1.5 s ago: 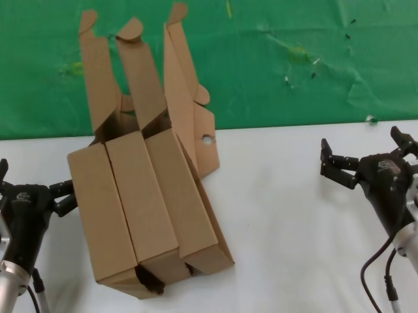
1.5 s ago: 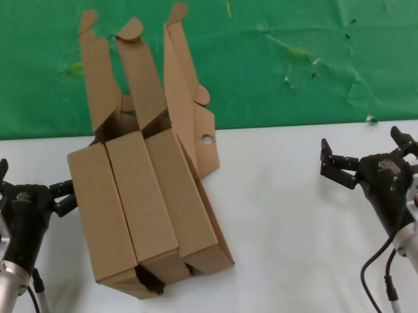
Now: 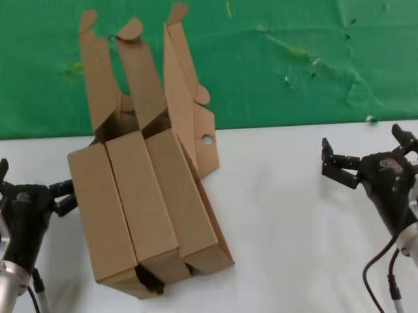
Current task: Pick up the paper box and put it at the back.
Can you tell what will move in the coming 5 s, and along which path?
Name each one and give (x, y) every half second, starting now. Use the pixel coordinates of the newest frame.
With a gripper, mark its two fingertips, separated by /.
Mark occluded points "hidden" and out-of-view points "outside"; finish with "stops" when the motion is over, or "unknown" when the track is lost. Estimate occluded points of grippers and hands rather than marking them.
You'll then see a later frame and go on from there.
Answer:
open brown cardboard box: (187, 160) (187, 160) (187, 160) (187, 160) (187, 160) (187, 160) (187, 160) (184, 152) (203, 155) (259, 121) (312, 67)
robot's left gripper: outside/(73, 164) outside/(71, 163) (11, 160)/(62, 159) (26, 157)/(51, 156) (35, 155)/(42, 155) stops
robot's right gripper: (327, 141)/(396, 127) (323, 144)/(389, 119) (298, 179)/(350, 125) (252, 287)/(276, 207) (235, 303)/(250, 222) (219, 285)/(231, 216) (206, 270)/(213, 231) (202, 263)/(204, 245) (210, 257)/(211, 251) (254, 218)/(255, 212) (312, 146)/(313, 141)

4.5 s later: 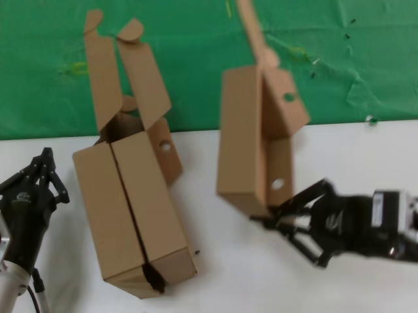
open brown cardboard box: (259, 121) (312, 67) (312, 40) (268, 44) (279, 51) (276, 55) (270, 63) stops
robot's right gripper: (254, 218)/(255, 212) (312, 146)/(313, 141) (306, 105)/(307, 100) (275, 115)/(275, 111) (285, 122)/(285, 118) (277, 122)/(277, 118) (275, 125)/(275, 120) (271, 122)/(271, 106) (256, 125)/(258, 91) (217, 91)/(233, 24) (208, 51)/outside

